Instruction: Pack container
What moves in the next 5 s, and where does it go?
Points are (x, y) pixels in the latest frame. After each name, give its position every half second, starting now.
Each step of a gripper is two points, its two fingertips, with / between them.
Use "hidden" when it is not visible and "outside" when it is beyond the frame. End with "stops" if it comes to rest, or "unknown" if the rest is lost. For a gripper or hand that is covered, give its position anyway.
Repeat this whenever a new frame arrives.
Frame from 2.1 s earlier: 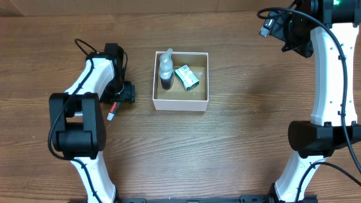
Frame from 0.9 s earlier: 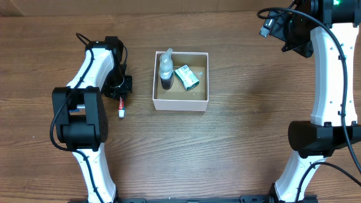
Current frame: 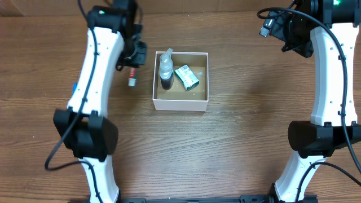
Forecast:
red and teal toothpaste tube: (134, 64) hidden (178, 97) stops
green toothbrush: hidden (97, 95) (97, 95) (97, 95) (97, 95) (97, 95) (97, 95) (99, 96) (101, 98) (102, 84) (130, 58)
robot's left gripper: (134, 65)/(138, 65) (176, 64)/(181, 68) (174, 69)/(181, 75) (117, 53)/(135, 55) (94, 88)/(113, 85) (93, 92)/(115, 88) (88, 96)/(108, 91) (95, 103)/(110, 99) (102, 103)/(103, 103) (101, 95)/(101, 95) (129, 60)/(129, 60)

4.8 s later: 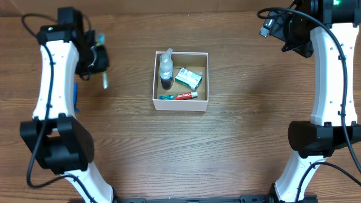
green toothbrush: (103, 61) (170, 55) (180, 71) (184, 79) stops
robot's left gripper: (106, 68)/(106, 68) (168, 65)/(169, 65) (179, 75)/(180, 76) (176, 87)/(181, 90) (172, 86)/(181, 93) (126, 56)/(154, 62) (65, 90)/(91, 80) (65, 102)/(91, 92) (67, 104)/(92, 95) (68, 101)/(91, 93) (70, 98)/(88, 92)

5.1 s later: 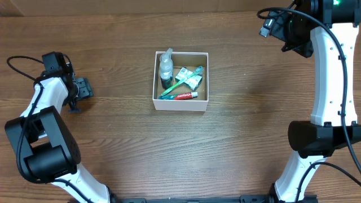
blue razor: (74, 98) (79, 96) (84, 93) (105, 86) (138, 78) (171, 70) hidden hidden (172, 92) stops
robot's left gripper: (70, 98)/(88, 92) (79, 99)/(90, 95) (91, 102)/(92, 102) (88, 78)/(89, 78) (142, 56)/(143, 57) (179, 68)/(180, 69) (175, 86)/(176, 87) (170, 85)/(176, 96) (176, 83)/(181, 97) (151, 54)/(175, 80) (85, 103)/(128, 118)

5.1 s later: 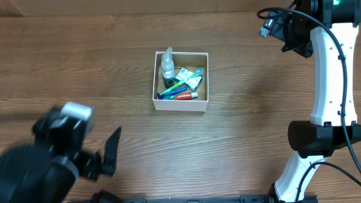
robot's left gripper: (78, 114)/(122, 127) (103, 126)/(137, 131) (123, 125)/(151, 127) (122, 131)/(149, 130) (122, 134)/(149, 137) (122, 134)/(149, 138) (122, 134)/(149, 138) (99, 126)/(128, 123) (69, 135)/(97, 122) (65, 137)/(93, 123) (65, 137)/(93, 123)

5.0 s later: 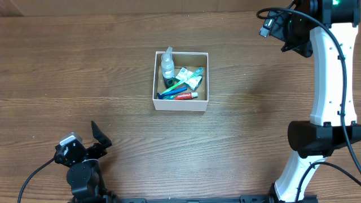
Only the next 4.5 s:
robot's left gripper: (65, 137)/(93, 123) (65, 137)/(93, 123) (65, 137)/(93, 123) (65, 137)/(93, 123) (65, 137)/(93, 123) (65, 137)/(93, 123) (65, 137)/(93, 123) (65, 137)/(93, 122) (89, 127)/(119, 121) (89, 127)/(118, 121)
robot's right gripper: (263, 35)/(293, 48) (269, 6)/(301, 20) (277, 60)/(306, 72) (279, 98)/(304, 108) (274, 109)/(299, 119) (273, 110)/(302, 117) stops

